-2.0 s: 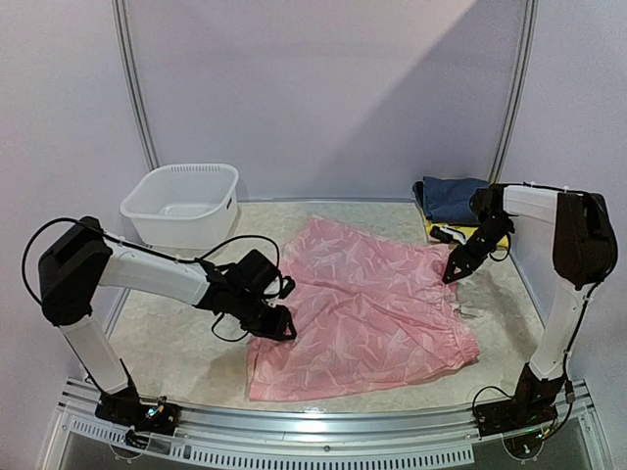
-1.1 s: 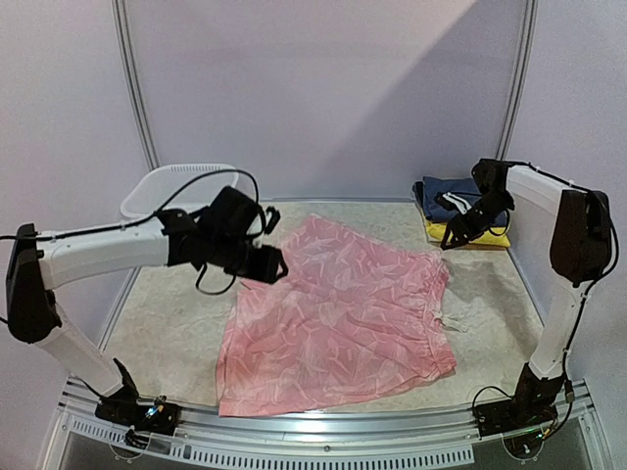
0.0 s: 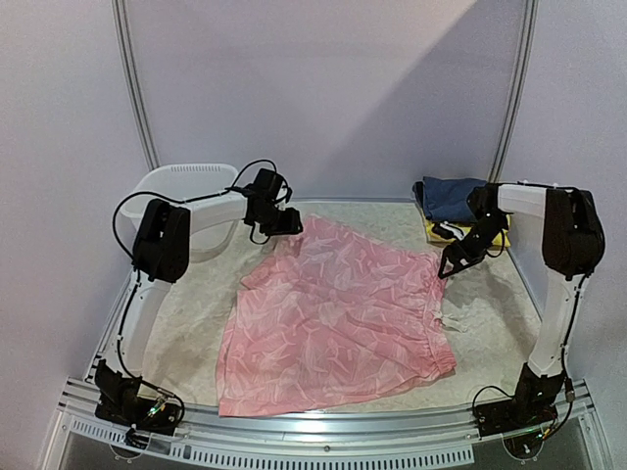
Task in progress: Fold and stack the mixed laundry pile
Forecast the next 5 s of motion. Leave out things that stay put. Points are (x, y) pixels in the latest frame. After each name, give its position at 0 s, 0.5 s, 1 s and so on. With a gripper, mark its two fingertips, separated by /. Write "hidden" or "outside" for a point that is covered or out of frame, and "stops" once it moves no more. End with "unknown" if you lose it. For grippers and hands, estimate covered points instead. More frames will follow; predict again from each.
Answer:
pink patterned shorts: (334, 320) (334, 320) (334, 320) (334, 320) (334, 320) (334, 320) (334, 320) (334, 320) (347, 314) (348, 295) (349, 288)
robot's left gripper: (287, 229)/(303, 228) (309, 225)/(326, 231) (302, 306)/(316, 318) (268, 330)/(277, 349) (256, 384)/(261, 406) (235, 381)/(243, 402) (233, 398)/(240, 420) (237, 413)/(237, 414) (256, 364)/(256, 364) (236, 230)/(236, 230) (279, 199)/(279, 199)
robot's right gripper: (440, 276)/(455, 270) (439, 342)/(439, 314) (457, 370)/(443, 336) (453, 352)/(443, 328) (461, 381)/(449, 360) (451, 373)/(446, 364) (454, 370)/(453, 367) (454, 370)/(453, 367) (465, 354)/(464, 352) (470, 346)/(469, 343) (465, 329)/(464, 327)

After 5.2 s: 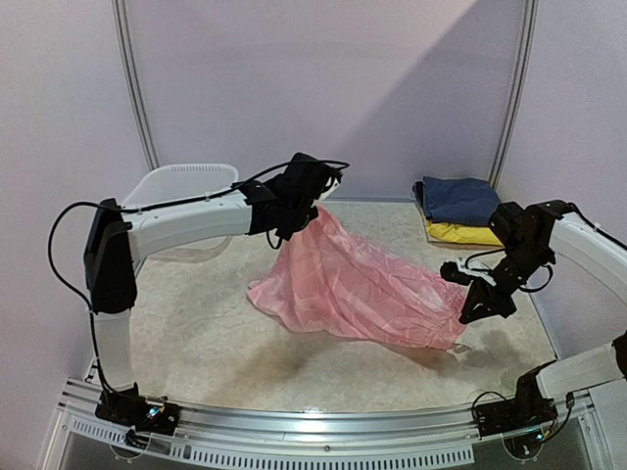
pink patterned shorts: (349, 286) (353, 276) (353, 275) (355, 272) (354, 274) (353, 275) stops
robot's left gripper: (291, 192)/(291, 192) (312, 174)/(312, 174) (311, 179)/(311, 179) (304, 187)/(309, 196) (268, 183)/(288, 199) (245, 264)/(261, 263) (257, 264)/(270, 260) (262, 264)/(262, 263) (250, 257)/(250, 257) (235, 275)/(240, 275) (280, 235)/(294, 238)
robot's right gripper: (462, 320)/(462, 319) (461, 293)/(461, 293) (460, 291)/(460, 290) (454, 280)/(455, 280) (468, 272)/(473, 273) (460, 285)/(464, 281) (448, 282)/(451, 280) (445, 292)/(449, 290) (445, 292)/(449, 290) (445, 292)/(449, 290) (451, 269)/(457, 266)

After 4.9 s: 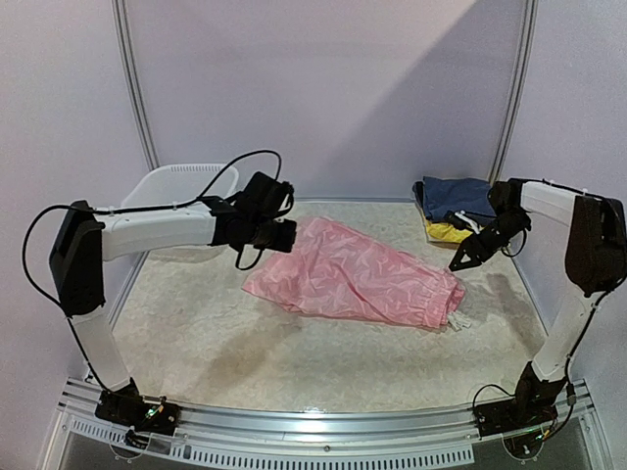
pink patterned shorts: (350, 277) (350, 277) (348, 277) (341, 279) (333, 280) (333, 280) (333, 280) (334, 280) (338, 279) (340, 280) (342, 284)
robot's left gripper: (280, 235)/(294, 238) (383, 273)/(398, 286) (427, 272)/(443, 287) (403, 300)/(417, 318) (414, 295)/(429, 315) (420, 310)/(424, 314) (389, 280)/(407, 292) (290, 273)/(308, 278) (269, 287)/(286, 288) (264, 288)/(281, 290) (306, 266)/(323, 277)
robot's right gripper: (451, 269)/(457, 266) (451, 265)/(463, 262) (443, 277)/(454, 276) (421, 293)/(425, 294) (437, 264)/(451, 268) (460, 248)/(470, 251) (457, 269)/(465, 260) (410, 329)/(408, 302) (407, 334)/(406, 321) (420, 339)/(416, 327) (421, 300)/(418, 275)

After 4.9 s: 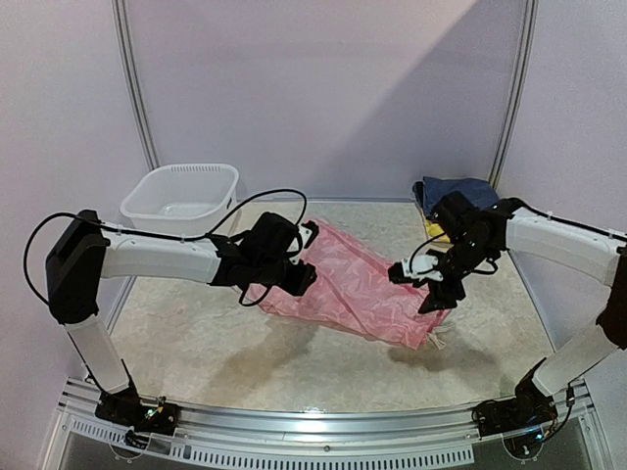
robot's left gripper: (299, 269)/(315, 279) (348, 288)/(360, 297) (351, 286)/(366, 298) (411, 283)/(432, 299) (413, 307)/(434, 324) (409, 309)/(429, 320) (411, 309)/(430, 317) (413, 308)/(433, 315) (411, 279)/(433, 299) (432, 303)/(456, 327) (424, 302)/(449, 326)
robot's right gripper: (421, 313)/(416, 287) (420, 296)/(422, 290) (442, 264)/(456, 258) (450, 278)/(467, 287) (445, 288)/(460, 304) (428, 287)/(438, 306) (421, 288)/(430, 304) (422, 290)/(424, 292) (434, 285)/(436, 288) (434, 291)/(436, 294) (432, 290)/(434, 294)

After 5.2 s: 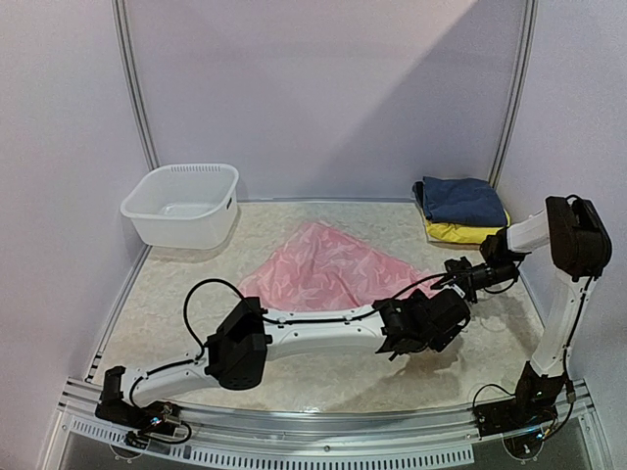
pink patterned shorts: (345, 285) (346, 285) (349, 285) (355, 287) (361, 288) (361, 288) (361, 288) (362, 287) (362, 275) (362, 264) (360, 264)
robot's left gripper: (422, 301)/(448, 325) (425, 296)/(450, 319) (404, 299)/(430, 326) (300, 299)/(338, 307) (365, 264)/(401, 277) (284, 291)/(317, 293) (263, 321)/(289, 311) (287, 307)/(299, 297) (298, 275)/(298, 275) (276, 237)/(288, 234) (263, 239)/(282, 239)
robot's right gripper: (432, 290)/(433, 293) (431, 288)/(432, 292) (445, 290)/(448, 296) (458, 283)/(475, 304) (481, 256)/(502, 254) (454, 259)/(462, 247) (455, 283)/(463, 272) (456, 289)/(463, 278) (463, 286)/(469, 273) (467, 310)/(467, 290) (440, 329)/(426, 296)

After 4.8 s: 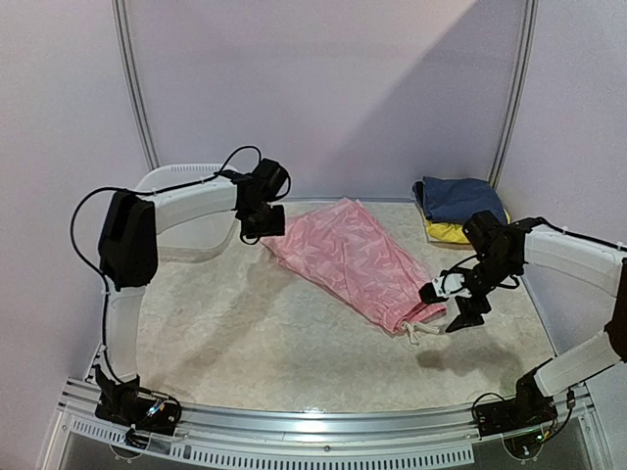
pink patterned shorts: (360, 264) (360, 264) (349, 268) (351, 283) (355, 294) (355, 294) (354, 293) (352, 287) (347, 277) stops
robot's left gripper: (263, 234)/(280, 232) (258, 247)/(279, 248) (247, 239)/(268, 241) (297, 284)/(312, 306) (362, 350)/(363, 378) (371, 364)/(368, 389) (377, 359)/(372, 378) (362, 352)/(362, 353) (358, 348)/(358, 348) (356, 345)/(356, 345) (353, 341)/(353, 341)
robot's right gripper: (448, 331)/(436, 298) (427, 322)/(415, 293) (404, 324)/(402, 320) (404, 345)/(401, 339) (431, 339)/(420, 293) (445, 303)/(454, 264) (447, 312)/(452, 273) (458, 361)/(447, 322) (430, 360)/(416, 320) (417, 363)/(403, 328) (402, 335)/(400, 332)

